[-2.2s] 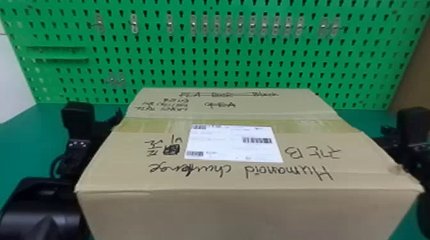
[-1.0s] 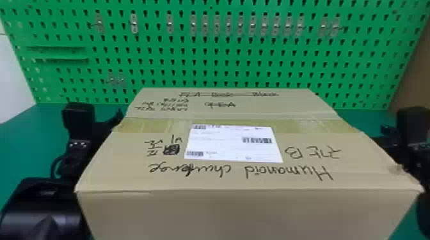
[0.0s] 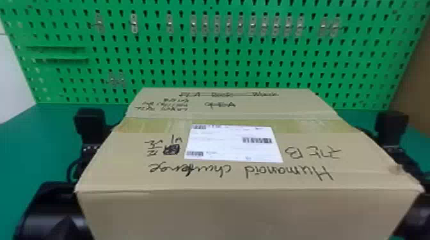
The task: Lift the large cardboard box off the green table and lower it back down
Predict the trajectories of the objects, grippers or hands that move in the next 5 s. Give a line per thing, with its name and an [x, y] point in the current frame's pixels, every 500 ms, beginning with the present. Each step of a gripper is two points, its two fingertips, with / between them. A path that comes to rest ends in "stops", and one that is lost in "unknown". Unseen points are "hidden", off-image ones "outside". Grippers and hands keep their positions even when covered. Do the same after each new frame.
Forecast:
left gripper: [131, 113]/[138, 143] [135, 114]/[141, 144] [139, 115]/[144, 145] [141, 116]/[146, 146] [140, 117]/[145, 146] [140, 117]/[145, 146] [139, 116]/[144, 146] [138, 115]/[143, 145] [137, 115]/[143, 144] [136, 109]/[142, 139] [135, 103]/[141, 132]
right gripper: [355, 127]/[347, 155] [343, 126]/[336, 155] [332, 126]/[326, 154] [322, 126]/[316, 154] [319, 126]/[313, 154] [318, 126]/[312, 154] [318, 126]/[312, 154] [318, 126]/[312, 154] [317, 125]/[311, 154] [317, 121]/[311, 150] [318, 116]/[312, 145]

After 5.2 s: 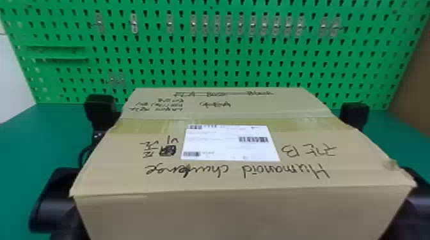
large cardboard box: [237, 171] [237, 168] [238, 165] [238, 162] [237, 159] [236, 157] [236, 156] [237, 159] [241, 166] [244, 173] [245, 174]
left gripper: [134, 100]/[140, 129] [133, 93]/[139, 123] [131, 86]/[138, 116] [129, 78]/[136, 110] [127, 73]/[134, 105] [125, 69]/[133, 101] [125, 68]/[132, 100] [128, 74]/[134, 105] [134, 87]/[140, 118] [140, 103]/[146, 132] [141, 110]/[147, 140]
right gripper: [318, 114]/[312, 143] [319, 105]/[313, 134] [320, 96]/[314, 126] [321, 88]/[315, 119] [322, 81]/[316, 112] [323, 76]/[316, 108] [323, 75]/[316, 107] [322, 82]/[316, 113] [322, 99]/[316, 129] [322, 117]/[316, 145] [324, 126]/[318, 154]

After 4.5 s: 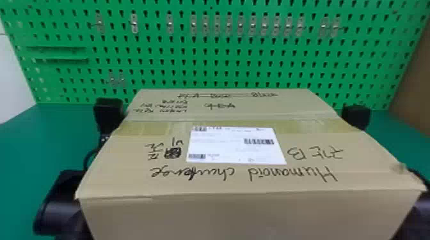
left gripper: [140, 103]/[146, 132] [141, 110]/[147, 140] [140, 115]/[146, 145] [124, 113]/[131, 143] [110, 115]/[119, 145] [110, 119]/[118, 148] [110, 125]/[119, 155] [114, 129]/[122, 158] [118, 128]/[126, 158] [123, 128]/[130, 158] [126, 130]/[133, 160]
right gripper: [322, 117]/[316, 145] [324, 126]/[318, 154] [329, 132]/[322, 160] [365, 135]/[356, 163] [396, 143]/[384, 172] [400, 149]/[388, 177] [397, 154]/[386, 182] [388, 154]/[377, 182] [378, 152]/[368, 180] [368, 150]/[359, 178] [361, 150]/[352, 178]

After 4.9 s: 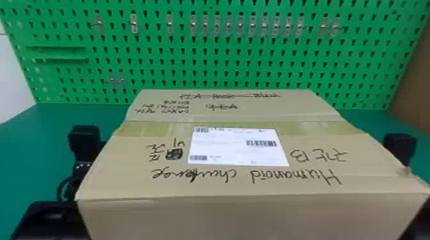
left gripper: [124, 130]/[132, 160] [130, 131]/[137, 160] [138, 130]/[144, 159] [142, 129]/[148, 158] [143, 129]/[149, 158] [137, 127]/[143, 156] [131, 124]/[137, 154] [125, 122]/[132, 152] [117, 121]/[125, 150] [112, 121]/[121, 150] [111, 121]/[119, 150]
right gripper: [363, 150]/[354, 178] [353, 149]/[344, 177] [337, 145]/[329, 174] [331, 144]/[323, 172] [331, 144]/[324, 172] [348, 146]/[340, 174] [370, 149]/[360, 177] [390, 150]/[379, 178] [403, 152]/[392, 180] [408, 153]/[396, 181] [410, 152]/[399, 181]

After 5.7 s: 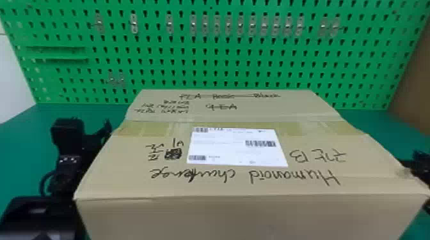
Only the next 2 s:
right gripper: [414, 152]/[402, 180] [411, 152]/[399, 180] [409, 152]/[397, 180] [408, 151]/[396, 179] [404, 149]/[393, 178]

